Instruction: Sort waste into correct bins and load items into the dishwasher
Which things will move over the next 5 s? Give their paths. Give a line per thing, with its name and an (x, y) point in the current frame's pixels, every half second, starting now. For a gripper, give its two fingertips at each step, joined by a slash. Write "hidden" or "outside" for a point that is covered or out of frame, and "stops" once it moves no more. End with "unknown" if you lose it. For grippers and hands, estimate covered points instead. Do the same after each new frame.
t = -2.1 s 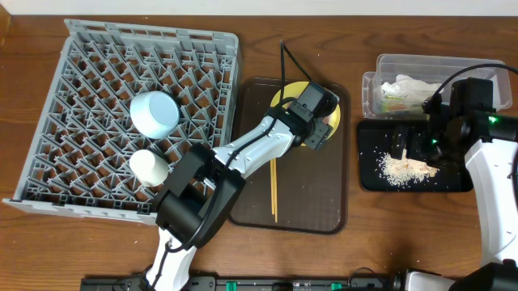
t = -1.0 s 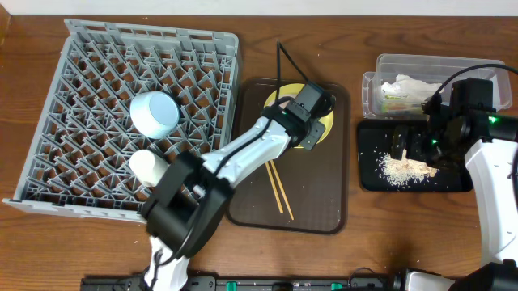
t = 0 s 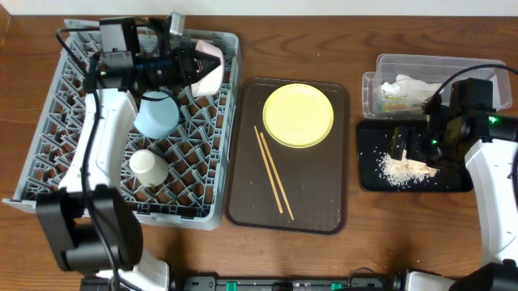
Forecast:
pink bowl: (207, 69) (196, 76) (188, 81) stops
robot's left gripper: (219, 61)/(219, 61) (203, 68)/(203, 67) (185, 78)/(187, 65) (174, 79)/(179, 63) (156, 54)/(167, 40) (188, 121)/(222, 112) (230, 161)/(266, 154) (246, 175)/(276, 169) (249, 178)/(275, 172) (247, 183)/(273, 178) (261, 183)/(265, 182)

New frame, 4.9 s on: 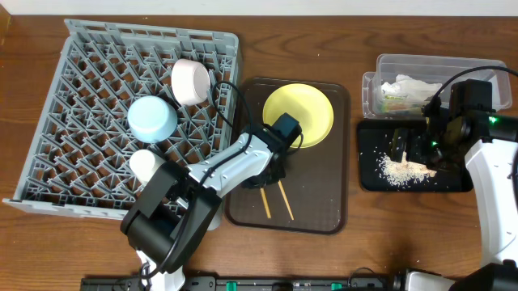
wooden chopstick: (259, 174) (261, 171) (245, 165) (217, 156) (214, 155) hidden hidden hidden hidden hidden (214, 155)
wooden chopstick: (277, 176) (277, 176) (277, 176) (277, 176) (277, 176) (277, 176) (275, 176) (269, 177) (264, 178) (245, 168) (214, 151)
robot's left gripper: (258, 183)/(267, 181) (263, 182)/(264, 182) (247, 154)/(248, 154) (213, 143)/(215, 143) (218, 136)/(240, 137) (258, 161)/(280, 158) (260, 171)/(281, 166) (264, 175)/(282, 172) (268, 178)/(269, 178) (261, 156)/(262, 156) (213, 134)/(214, 134)

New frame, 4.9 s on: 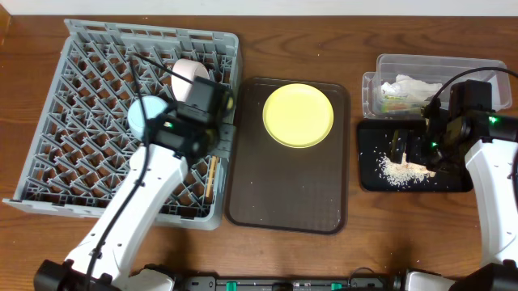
yellow plate: (298, 115) (298, 115) (298, 115) (298, 115) (297, 116) (295, 122) (294, 124) (286, 127) (280, 131) stops
wooden chopstick: (215, 150) (210, 156) stops
robot's left gripper: (219, 136)/(220, 136) (204, 132)/(225, 137) (251, 112)/(275, 123) (301, 103)/(322, 119) (317, 137)/(333, 155) (316, 152)/(318, 155) (314, 152)/(322, 162) (312, 155)/(312, 156) (312, 146)/(313, 146) (298, 115)/(305, 121) (308, 135)/(324, 151)

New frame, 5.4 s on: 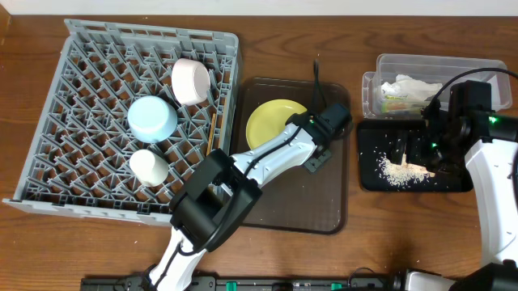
yellow plate: (280, 132) (277, 129) (274, 128) (275, 121) (270, 100) (249, 79) (228, 84) (215, 98) (220, 108) stops
robot's left gripper: (301, 147)/(316, 163) (304, 149)/(309, 155) (302, 152)/(302, 153) (306, 138)/(307, 139) (308, 130)/(309, 130) (269, 89)/(270, 90) (235, 74)/(235, 74) (217, 84)/(217, 84) (189, 89)/(213, 82) (169, 127)/(209, 124) (155, 150)/(197, 146)
robot's right gripper: (389, 155)/(429, 166) (389, 155)/(429, 166) (389, 155)/(429, 166) (389, 155)/(429, 166) (389, 155)/(429, 166) (389, 156)/(429, 166) (389, 156)/(429, 167) (388, 157)/(429, 168) (389, 153)/(429, 164) (364, 124)/(402, 123) (370, 132)/(411, 135)

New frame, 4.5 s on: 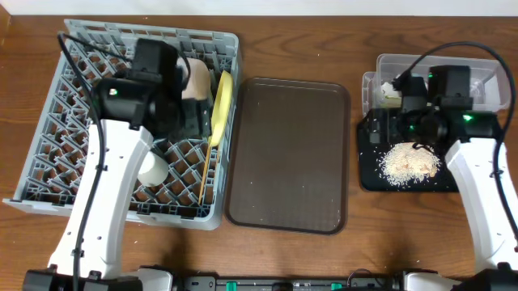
robot's left gripper: (169, 127)/(209, 124) (155, 150)/(197, 146) (151, 175)/(196, 180) (151, 177)/(196, 183) (151, 178)/(196, 183) (151, 178)/(197, 184) (151, 178)/(197, 184) (151, 178)/(197, 184) (151, 178)/(197, 184) (142, 176)/(188, 177) (146, 165)/(190, 167)
robot's right gripper: (364, 124)/(402, 123) (370, 132)/(411, 135) (389, 157)/(435, 159) (389, 172)/(435, 175) (397, 166)/(446, 168) (396, 160)/(447, 159) (381, 162)/(427, 159) (376, 167)/(420, 164) stops

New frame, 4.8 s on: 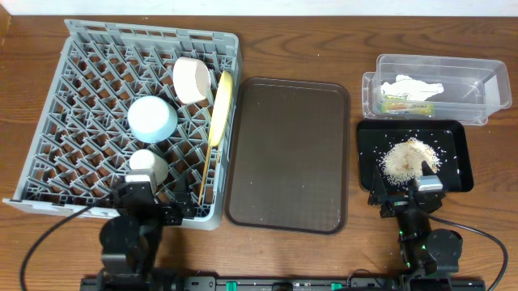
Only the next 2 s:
robot's left gripper: (145, 172)/(189, 173) (147, 159)/(190, 162) (149, 164)/(191, 166) stops

